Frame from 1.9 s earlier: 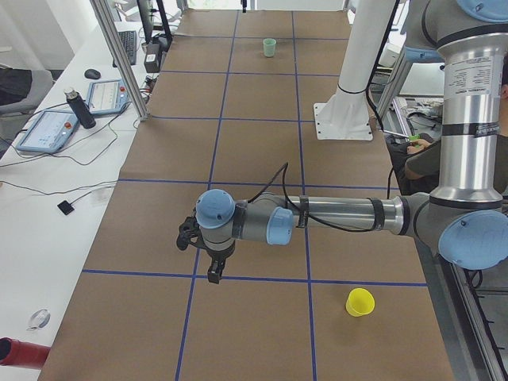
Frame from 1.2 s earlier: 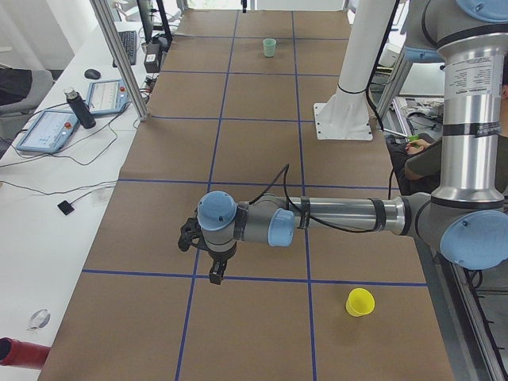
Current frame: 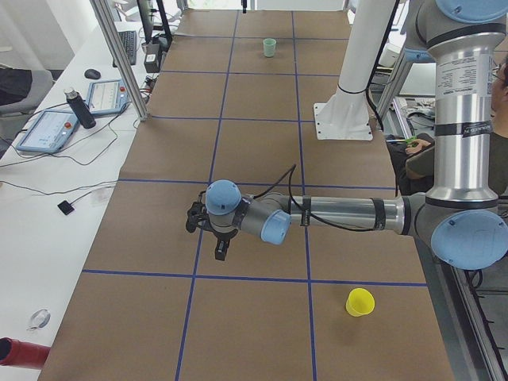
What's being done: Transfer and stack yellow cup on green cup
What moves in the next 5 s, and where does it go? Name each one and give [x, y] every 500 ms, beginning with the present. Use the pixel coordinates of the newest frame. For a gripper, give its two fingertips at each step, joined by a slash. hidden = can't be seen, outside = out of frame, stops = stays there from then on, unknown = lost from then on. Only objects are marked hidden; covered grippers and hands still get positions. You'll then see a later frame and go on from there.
robot's left gripper: [222, 255]/[230, 230] [230, 244]/[233, 219] [236, 240]/[234, 215] [243, 235]/[234, 214] [261, 244]/[245, 227] [285, 255]/[263, 247] [317, 254]/[291, 256] [333, 268]/[307, 273] [353, 274]/[329, 284] [365, 279]/[342, 291] [368, 290]/[345, 302]

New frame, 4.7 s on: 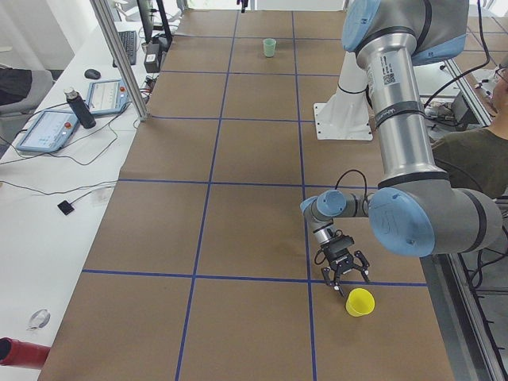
yellow cup: [360, 302] [360, 302] [355, 309] [350, 316] [344, 323] [303, 312] [249, 242] [238, 182] [227, 122] [229, 95] [236, 81]
robot's left gripper: [367, 284]/[344, 296] [369, 293]/[346, 305] [371, 303]/[347, 315] [373, 318]/[354, 326] [358, 335]/[334, 335] [304, 324]/[284, 314] [226, 258]/[216, 246] [191, 181]/[190, 170] [217, 123]/[222, 113] [229, 95]/[239, 88] [230, 88]/[241, 82]
robot's right gripper: [243, 17]/[239, 9] [243, 16]/[239, 8] [243, 16]/[238, 8] [243, 15]/[238, 8] [243, 15]/[239, 8] [243, 17]/[238, 10] [242, 23]/[236, 15] [242, 25]/[237, 18] [234, 29]/[230, 23] [227, 44]/[225, 39] [230, 58]/[229, 55]

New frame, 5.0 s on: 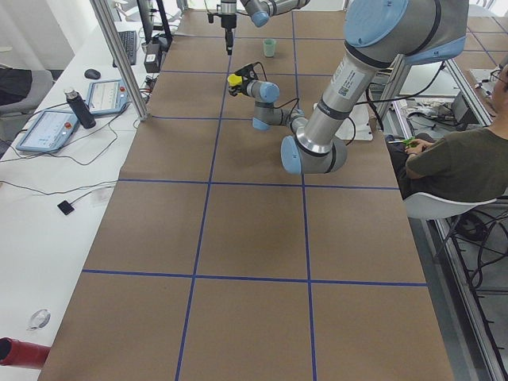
yellow cup: [236, 81] [242, 82] [248, 83] [248, 83] [249, 83] [250, 83] [251, 83] [248, 79] [245, 71] [247, 55] [249, 39]
robot's left gripper: [230, 88]/[241, 82] [235, 87]/[246, 83] [241, 90]/[251, 86] [241, 89]/[251, 85] [241, 88]/[252, 85] [242, 88]/[252, 85] [243, 88]/[253, 84] [243, 88]/[257, 82] [243, 86]/[257, 80] [239, 87]/[253, 82] [217, 103]/[228, 96]
robot's right gripper: [230, 57]/[228, 54] [236, 65]/[234, 62] [241, 71]/[239, 68] [244, 77]/[242, 74] [247, 81]/[245, 78] [248, 83]/[247, 81] [248, 83]/[248, 83] [247, 82]/[247, 82] [238, 73]/[238, 73] [229, 54]/[229, 54] [240, 35]/[240, 35]

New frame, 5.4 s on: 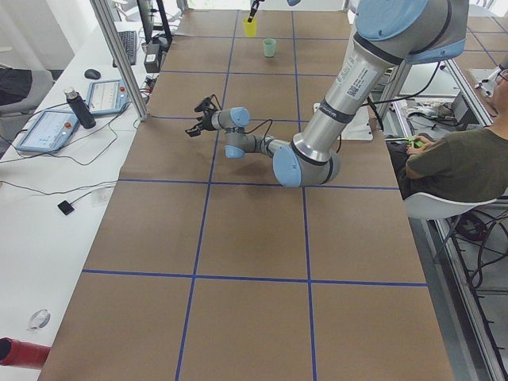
yellow cup: [250, 28] [256, 24] [260, 27] [264, 31] [268, 34] [269, 35] [269, 36] [269, 38] [269, 40] [270, 42] [270, 44]
robot's left gripper: [190, 128]/[201, 117] [167, 159]/[178, 145] [160, 184]/[169, 169] [161, 189]/[170, 173] [176, 183]/[185, 166] [192, 180]/[199, 162] [195, 177]/[202, 159] [195, 176]/[202, 158] [196, 176]/[203, 158] [199, 189]/[206, 170] [186, 219]/[196, 199]
robot's right gripper: [249, 27]/[249, 27] [256, 22]/[256, 22] [261, 28]/[261, 28] [264, 32]/[264, 32] [266, 34]/[266, 34] [267, 35]/[267, 34] [267, 35]/[267, 34] [267, 35]/[267, 35] [267, 36]/[266, 35] [258, 40]/[257, 35] [241, 34]/[241, 28]

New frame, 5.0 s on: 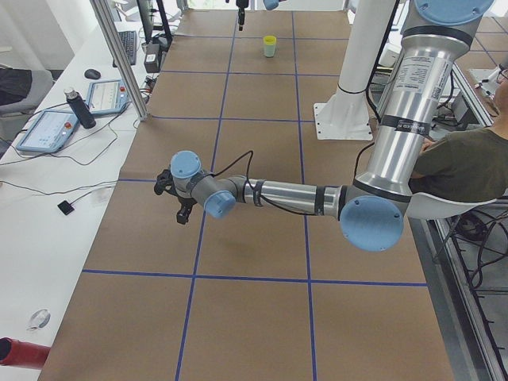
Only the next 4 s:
robot's left gripper: [188, 216]/[198, 196] [172, 248]/[184, 224] [176, 247]/[186, 221] [197, 248]/[204, 221] [202, 246]/[208, 219] [202, 243]/[208, 217] [204, 241]/[210, 215] [202, 238]/[209, 212] [201, 235]/[208, 210]
robot's right gripper: [242, 35]/[241, 29] [239, 27]/[239, 21] [240, 25]/[240, 19] [240, 25]/[241, 19] [241, 25]/[242, 19] [242, 23]/[243, 16] stops

